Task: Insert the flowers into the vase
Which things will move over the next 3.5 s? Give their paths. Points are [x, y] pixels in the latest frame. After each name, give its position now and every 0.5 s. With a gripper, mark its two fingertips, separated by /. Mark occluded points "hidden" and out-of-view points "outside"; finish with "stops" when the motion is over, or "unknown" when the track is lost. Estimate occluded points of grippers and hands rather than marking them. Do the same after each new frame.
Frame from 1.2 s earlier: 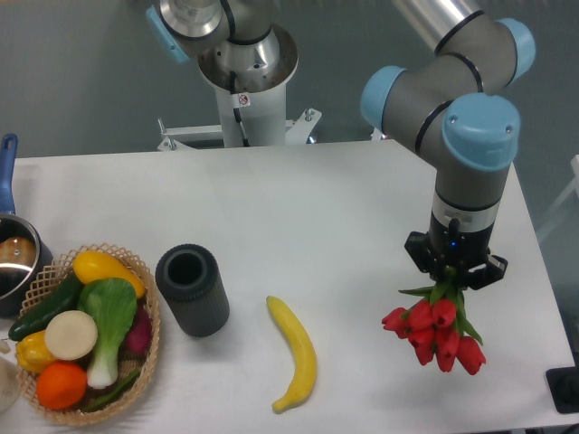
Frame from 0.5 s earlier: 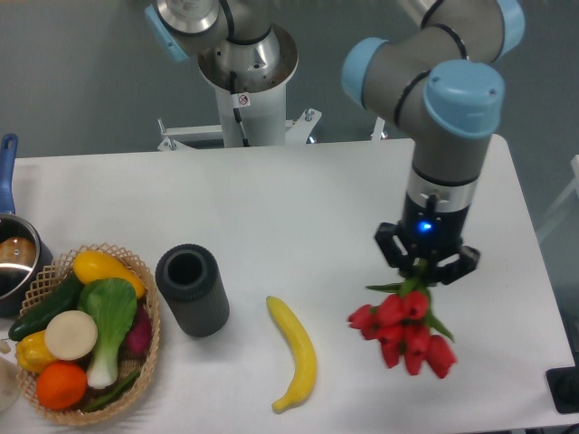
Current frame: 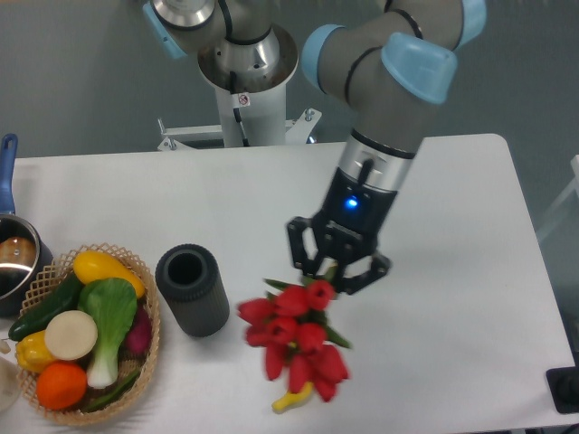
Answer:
red tulip bouquet: [295, 334] [175, 288] [135, 246] [133, 238] [141, 249] [150, 260] [174, 261] [177, 260]
gripper: [307, 306]/[307, 306] [196, 280]/[196, 280] [142, 242]/[142, 242] [144, 242]/[144, 242] [151, 255]/[151, 255] [163, 274]/[153, 256] [219, 282]/[185, 236] [297, 246]/[251, 208]

